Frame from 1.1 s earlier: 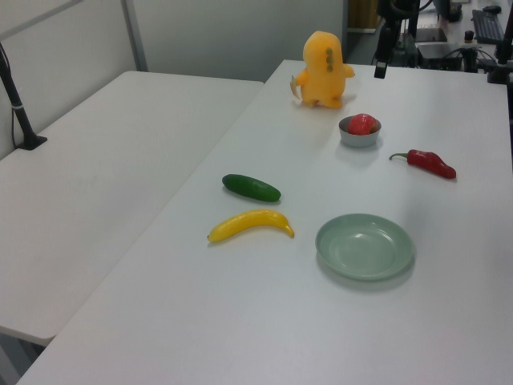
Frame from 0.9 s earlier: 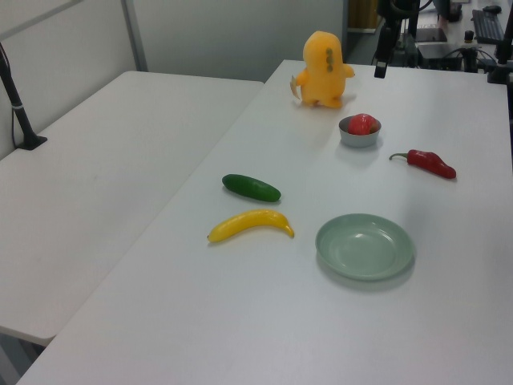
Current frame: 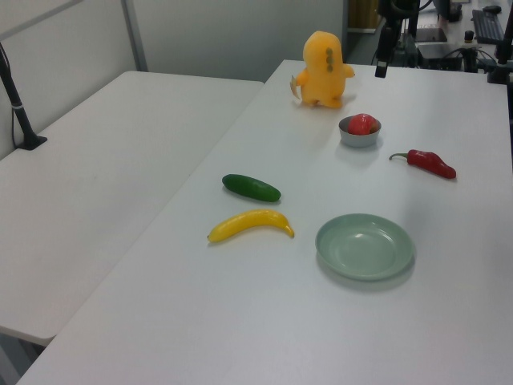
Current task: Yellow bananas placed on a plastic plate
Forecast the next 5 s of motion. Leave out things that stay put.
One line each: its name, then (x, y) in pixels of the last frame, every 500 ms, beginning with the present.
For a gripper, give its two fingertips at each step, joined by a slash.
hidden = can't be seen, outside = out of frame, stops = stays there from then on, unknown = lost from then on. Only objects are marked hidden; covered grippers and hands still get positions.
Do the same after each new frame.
yellow banana: (250, 221) (250, 221) (250, 221) (250, 221) (250, 221) (250, 221) (250, 222) (246, 210) (248, 178) (301, 142) (362, 149)
gripper: (387, 64)/(380, 78) (385, 85)/(379, 99) (359, 114)/(354, 130) (323, 138)/(317, 156) (297, 162)/(289, 180) (279, 183)/(271, 203) (274, 210)/(267, 230) (270, 216)/(267, 224) (266, 172)/(262, 179) (322, 132)/(317, 138) (389, 135)/(386, 143)

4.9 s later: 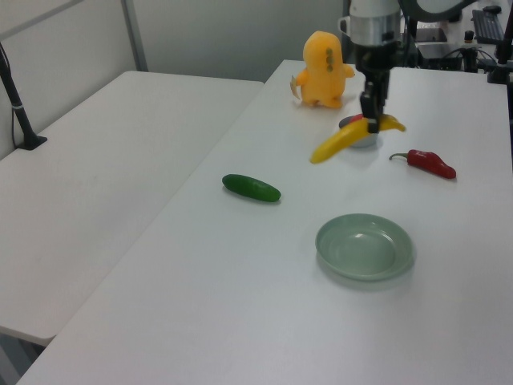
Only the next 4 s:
yellow banana: (354, 135) (378, 185) (368, 218) (367, 230) (365, 236) stops
gripper: (374, 124)/(370, 131) (401, 176)/(396, 184) (396, 211)/(388, 219) (395, 211)/(380, 223) (400, 195)/(374, 215) (403, 137)/(375, 155) (414, 79)/(386, 93) (413, 62)/(398, 73) (394, 54)/(386, 64)

